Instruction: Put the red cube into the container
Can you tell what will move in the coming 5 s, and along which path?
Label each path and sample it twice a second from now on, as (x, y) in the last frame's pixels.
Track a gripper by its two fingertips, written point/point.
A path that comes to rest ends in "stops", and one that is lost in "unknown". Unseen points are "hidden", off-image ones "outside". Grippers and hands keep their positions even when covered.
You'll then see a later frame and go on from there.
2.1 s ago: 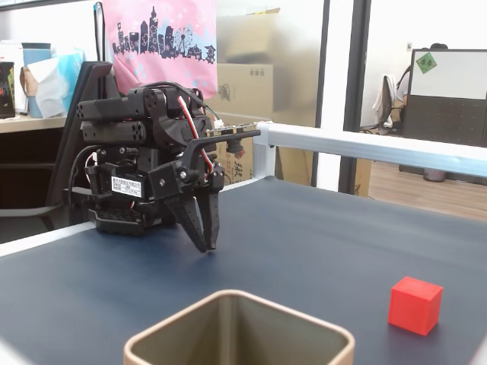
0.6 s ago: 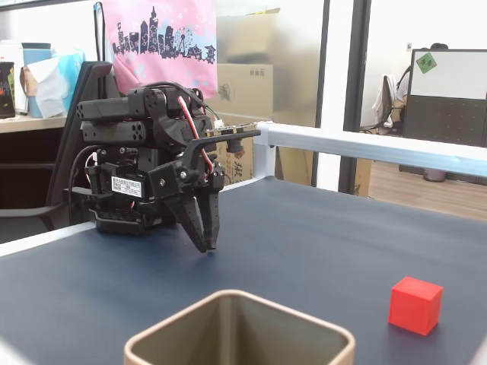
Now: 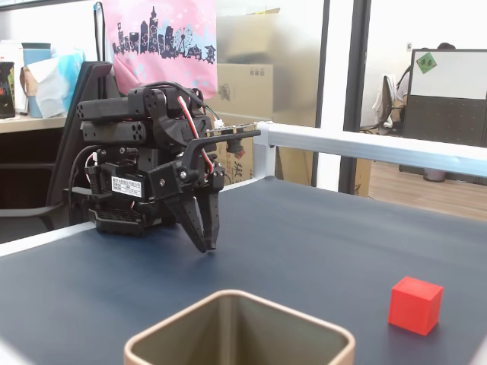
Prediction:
red cube: (415, 306) (415, 306) (415, 306) (415, 306) (415, 306) (415, 306) (415, 306) (415, 306) (415, 306) (409, 298) (373, 249)
black robot gripper: (204, 252)/(212, 248) (221, 246)/(229, 243) (235, 224)/(244, 221) (278, 229)/(298, 218) (321, 235)/(352, 215) (362, 255)/(398, 227) (399, 294)/(429, 259) (402, 306)/(431, 270) (405, 310)/(431, 277) (400, 302)/(418, 279) (360, 250)/(386, 232)

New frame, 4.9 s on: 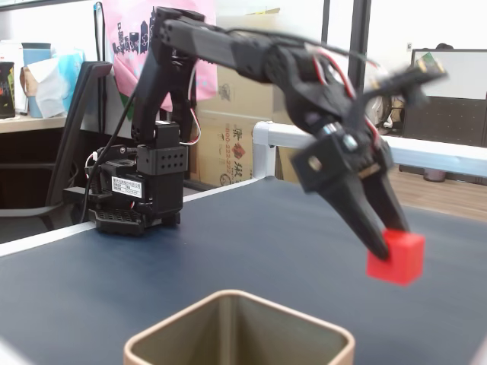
red cube: (396, 256) (285, 220) (206, 210) (205, 252) (221, 264) (228, 280) hidden hidden hidden hidden hidden
black robot gripper: (384, 258)/(406, 239) (261, 217)/(307, 203) (168, 206)/(242, 206) (160, 248)/(253, 248) (174, 260)/(269, 258) (180, 273)/(276, 270) (180, 269)/(329, 246) (181, 265)/(344, 235) (214, 240)/(337, 217) (256, 209)/(327, 195) (298, 179)/(317, 174)

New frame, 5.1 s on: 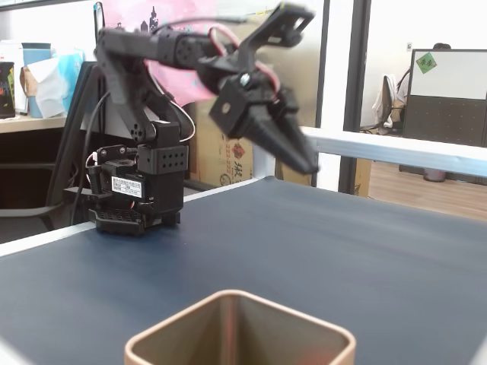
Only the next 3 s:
black robot gripper: (306, 173)/(315, 170) (261, 218)/(270, 216) (226, 245)/(234, 242) (208, 251)/(216, 247) stops

